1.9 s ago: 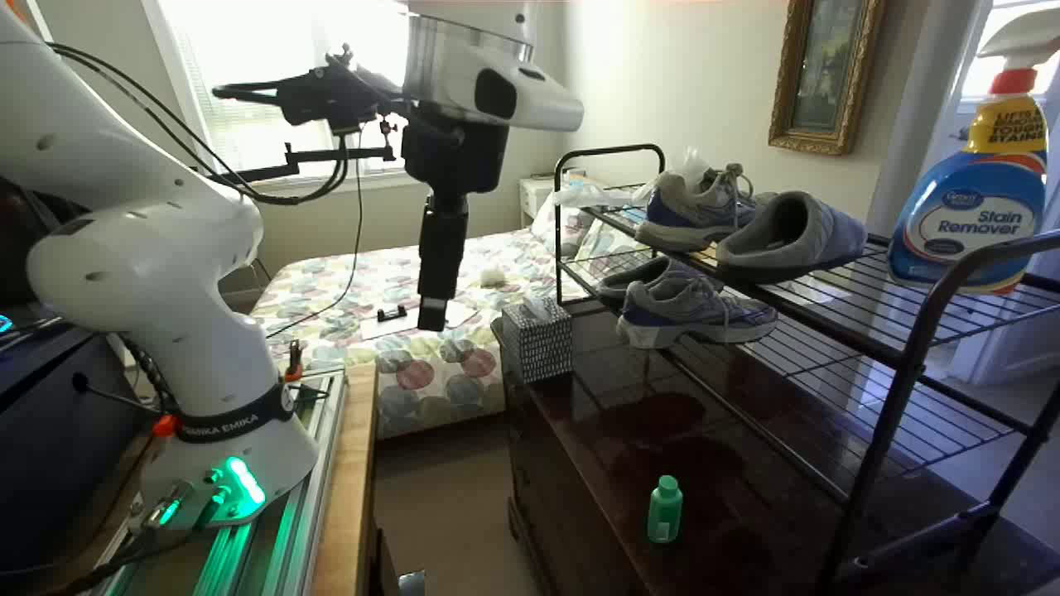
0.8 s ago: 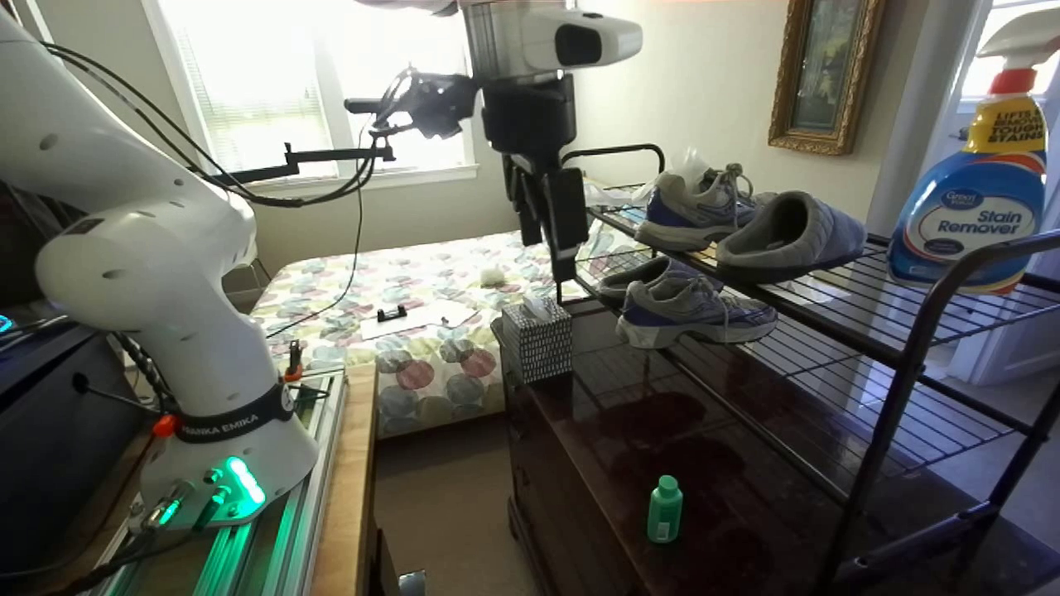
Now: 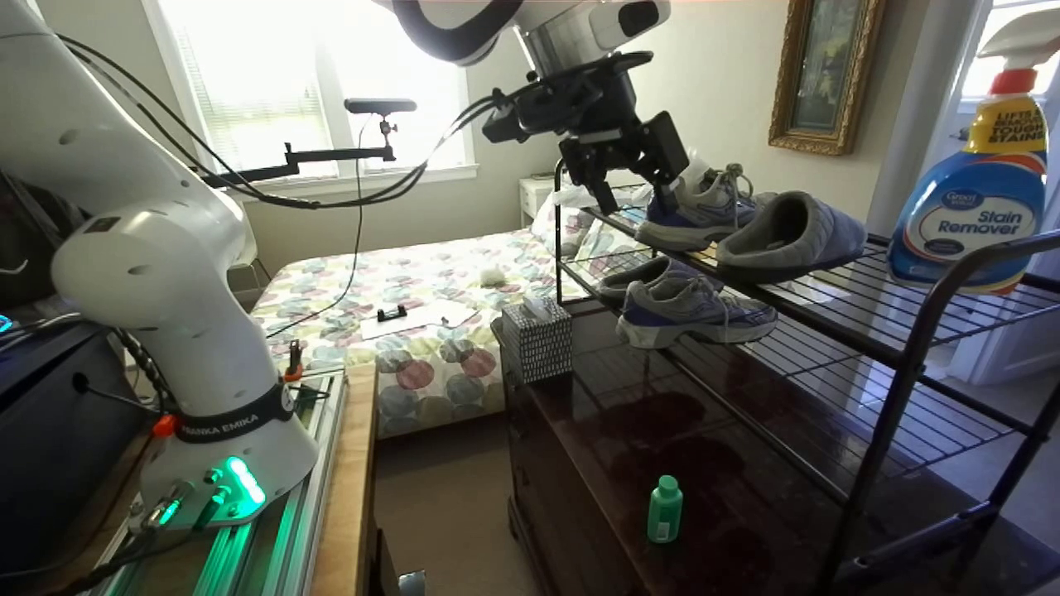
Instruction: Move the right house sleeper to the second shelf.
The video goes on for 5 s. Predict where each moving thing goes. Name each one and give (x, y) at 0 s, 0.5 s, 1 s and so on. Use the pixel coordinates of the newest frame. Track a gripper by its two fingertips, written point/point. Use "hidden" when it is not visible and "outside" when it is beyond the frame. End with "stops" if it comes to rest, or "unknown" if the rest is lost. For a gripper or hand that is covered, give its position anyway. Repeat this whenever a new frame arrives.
grey house slipper: (793, 237) (793, 237) (793, 237) (793, 237) (793, 237) (795, 240) (777, 231) (700, 224) (599, 233) (551, 257) (544, 260)
gripper: (672, 212)/(616, 213) (706, 221)/(647, 227) (733, 204)/(672, 217) (759, 206)/(698, 214) (801, 218)/(746, 222) (793, 223)/(770, 223) (777, 214)/(773, 214) (690, 185)/(686, 184) (604, 208)/(601, 206) (551, 237)/(549, 236) (550, 237)/(547, 235)

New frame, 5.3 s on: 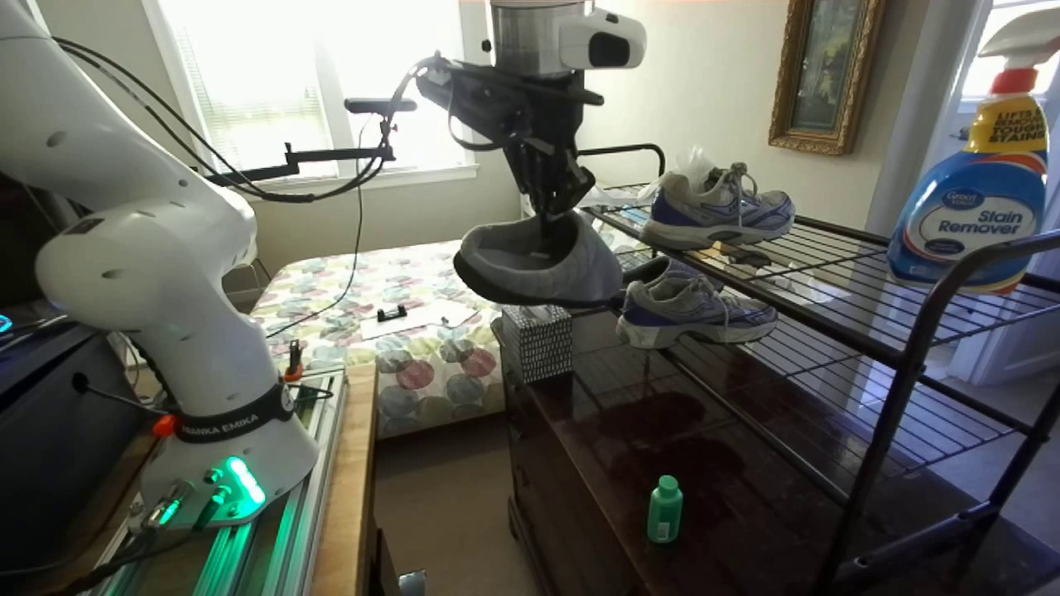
grey house slipper: (540, 262) (548, 268) (571, 292) (587, 320) (586, 336) (600, 344) (621, 358) (623, 364) (630, 349) (637, 334) (641, 341)
gripper: (550, 237)/(547, 235) (551, 239)/(548, 237) (580, 266)/(577, 265) (600, 296)/(598, 295) (590, 307)/(589, 305) (602, 316)/(600, 315) (623, 335)/(622, 333) (623, 341)/(622, 340) (654, 322)/(652, 321) (635, 301)/(634, 301) (628, 322)/(627, 322)

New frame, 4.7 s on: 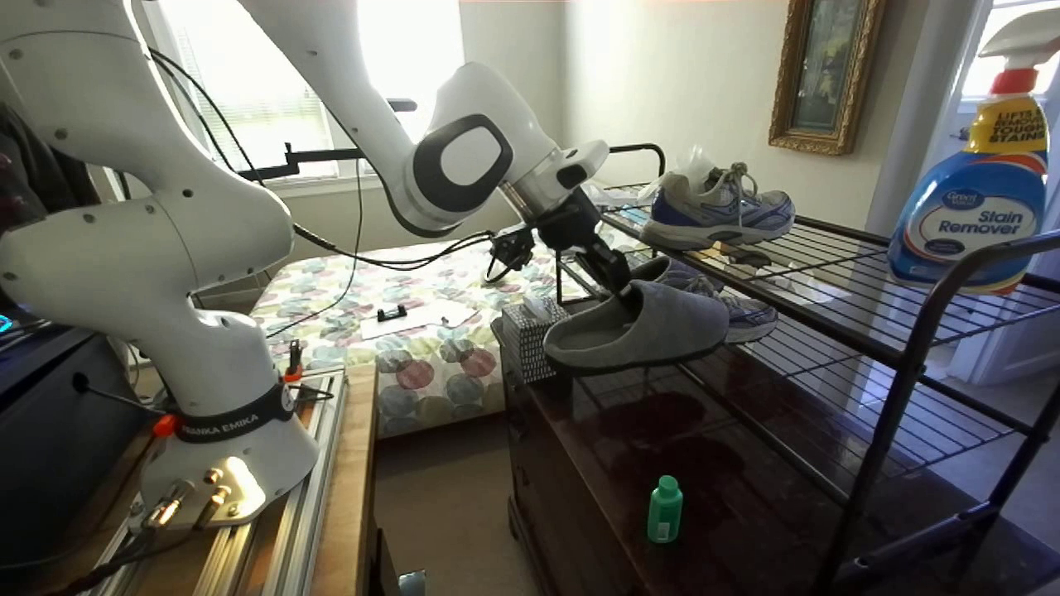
grey house slipper: (639, 329) (642, 347) (645, 365) (647, 373) (650, 371) (668, 356) (685, 351) (704, 362) (734, 359) (758, 356) (757, 363)
gripper: (634, 306)/(632, 305) (628, 325)/(627, 324) (637, 347)/(636, 345) (645, 348)/(644, 346) (645, 350)/(644, 348) (660, 332)/(659, 331) (680, 322)/(678, 321) (692, 338)/(690, 337) (732, 332)/(731, 331) (750, 329)/(743, 325) (745, 327)/(723, 315)

